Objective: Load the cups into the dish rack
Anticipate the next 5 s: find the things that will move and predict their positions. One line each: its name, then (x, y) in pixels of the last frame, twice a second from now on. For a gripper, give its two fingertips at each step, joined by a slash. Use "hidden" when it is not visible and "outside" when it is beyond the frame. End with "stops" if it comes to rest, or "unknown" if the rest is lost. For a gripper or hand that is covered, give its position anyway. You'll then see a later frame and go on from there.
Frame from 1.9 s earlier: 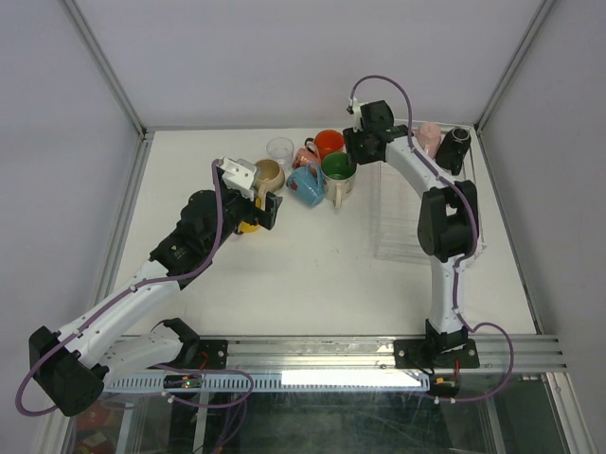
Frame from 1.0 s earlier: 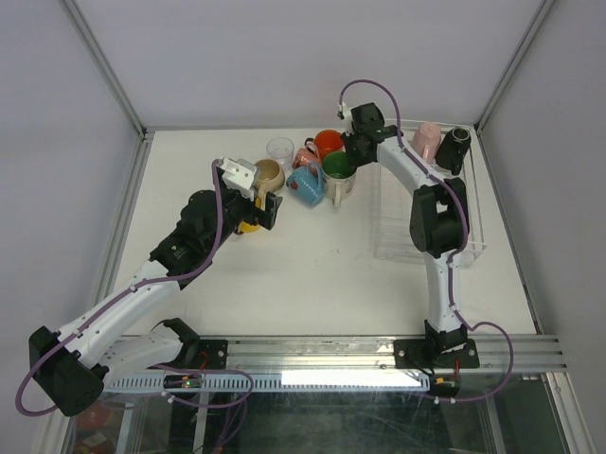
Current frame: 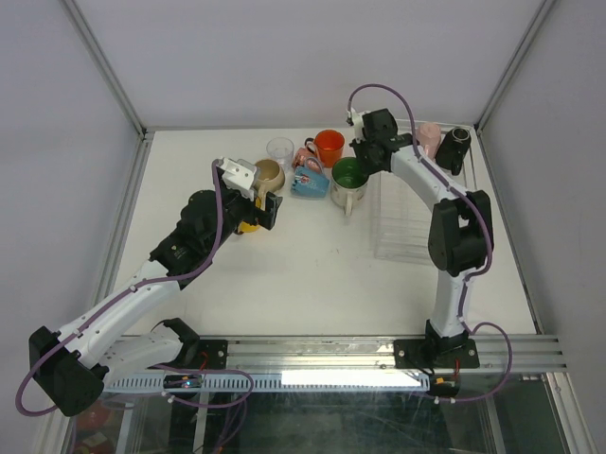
floral cream mug with green interior: (348, 183) (361, 181) (374, 180) (382, 182) (382, 190) (382, 194) (382, 195) (381, 196) (381, 196) (381, 196) (378, 192)
robot's left gripper: (248, 180)/(281, 197) (248, 180)/(281, 197) (246, 182)/(280, 199) (280, 220)/(296, 228) (339, 248)/(342, 255) (376, 247)/(380, 249) (394, 246)/(397, 247) (392, 256)/(395, 260) (395, 245)/(397, 249) (408, 228)/(407, 227) (410, 225)/(409, 224)
robot's right gripper: (363, 170)/(364, 170) (365, 170)/(366, 170) (388, 168)/(389, 168) (405, 173)/(406, 174) (400, 176)/(400, 176) stops

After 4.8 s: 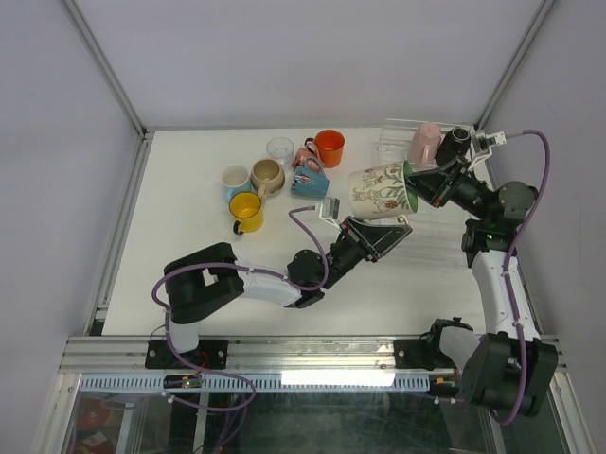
floral cream mug with green interior: (383, 193) (367, 190) (352, 185) (344, 168) (377, 154) (400, 161) (422, 167) (428, 176) (427, 181) stops
robot's left gripper: (410, 226)/(409, 225) (406, 226)/(406, 226) (367, 214)/(368, 214) (363, 202)/(364, 202) (376, 189)/(380, 190) (385, 194)/(389, 196) (409, 188)/(412, 190) (405, 203)/(408, 206) (404, 204)/(408, 207) (411, 192)/(418, 197) (399, 165)/(418, 179)
robot's right gripper: (400, 176)/(400, 176) (397, 180)/(400, 177) (396, 188)/(403, 177) (415, 179)/(428, 169) (451, 162)/(472, 162) (460, 164)/(483, 163) (479, 167)/(502, 170) (488, 166)/(511, 171) (489, 166)/(512, 171) (488, 165)/(510, 170) (477, 168)/(499, 169)

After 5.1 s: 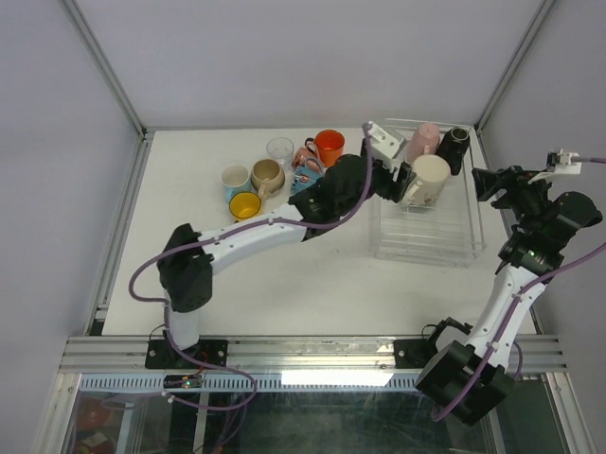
floral cream mug with green interior: (426, 181) (425, 181) (424, 181) (424, 181) (423, 181) (422, 179) (424, 178) (437, 183) (450, 186) (455, 184) (454, 181)
robot's left gripper: (394, 160)/(415, 175) (301, 151)/(335, 171) (277, 173)/(309, 191) stops
robot's right gripper: (476, 168)/(498, 169) (459, 168)/(479, 164) (397, 176)/(416, 168) (401, 181)/(424, 185) (405, 189)/(423, 195) (411, 190)/(420, 193) (416, 198)/(421, 199) (434, 195)/(438, 195) (459, 198)/(463, 198) (465, 195)/(469, 195) (465, 191)/(469, 191)

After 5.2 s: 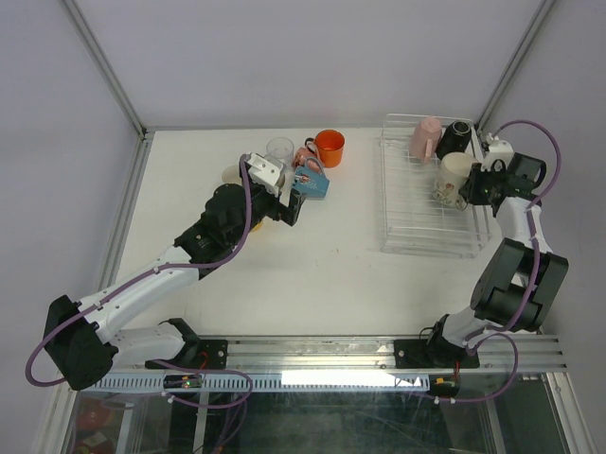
floral cream mug with green interior: (454, 180) (447, 175) (444, 167) (448, 165) (444, 160) (440, 155) (441, 155) (451, 165) (453, 168) (451, 169) (446, 163)
robot's right gripper: (460, 189)/(464, 189) (455, 182)/(459, 182) (453, 169)/(457, 169) (456, 164)/(460, 163) (460, 154)/(464, 154) (454, 141)/(458, 141) (446, 135)/(450, 135) (464, 158)/(468, 157) (463, 175)/(468, 175) (458, 180)/(469, 179) (449, 184)/(456, 183)

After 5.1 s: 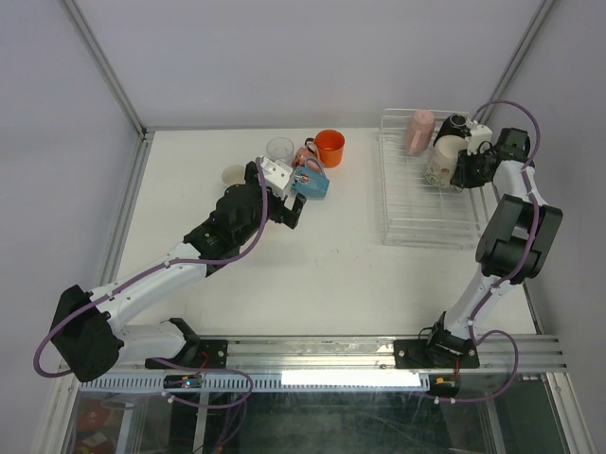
floral cream mug with green interior: (445, 161) (444, 157) (440, 150) (444, 150) (452, 151) (453, 151) stops
robot's left gripper: (275, 179)/(306, 199) (275, 179)/(306, 199) (275, 179)/(306, 199) (275, 179)/(306, 199) (275, 179)/(306, 199) (275, 179)/(306, 199) (274, 178)/(305, 198) (274, 177)/(305, 198) (265, 174)/(294, 190) (248, 177)/(269, 185) (253, 192)/(269, 199)
robot's right gripper: (452, 181)/(455, 181) (450, 178)/(453, 178) (447, 170)/(450, 169) (452, 169)/(456, 169) (458, 170)/(469, 168) (470, 160)/(483, 158) (474, 160)/(484, 159) (456, 144)/(479, 136) (390, 203)/(399, 185) (389, 213)/(399, 196) (390, 213)/(403, 197)

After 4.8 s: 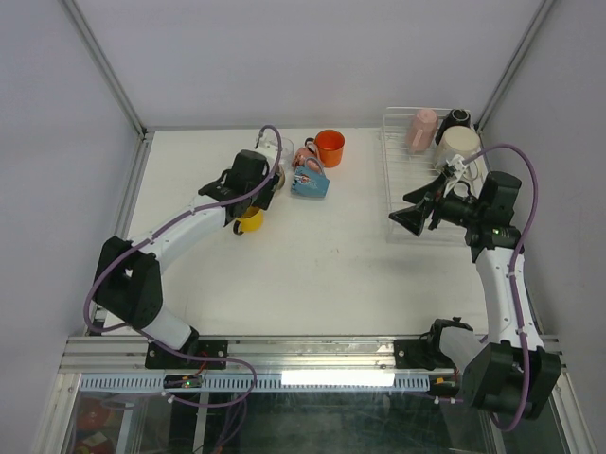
yellow mug with black handle: (246, 212) (246, 212) (246, 212) (254, 212) (262, 213) (283, 204) (304, 204) (316, 195) (332, 188) (356, 192) (365, 193)
robot's left gripper: (250, 188)/(266, 195) (258, 203)/(270, 209) (261, 210)/(267, 213) (267, 214)/(268, 215) (276, 214)/(277, 215) (290, 206)/(291, 207) (309, 200)/(310, 200) (310, 188)/(310, 188) (319, 184)/(319, 184) (352, 192)/(352, 192) (361, 192)/(361, 192)
robot's right gripper: (390, 213)/(403, 197) (390, 213)/(403, 196) (390, 213)/(403, 196) (390, 213)/(403, 196) (390, 213)/(402, 196) (389, 215)/(400, 197) (377, 224)/(383, 205) (363, 230)/(368, 210) (358, 231)/(361, 211) (355, 231)/(358, 212) (355, 223)/(357, 214)

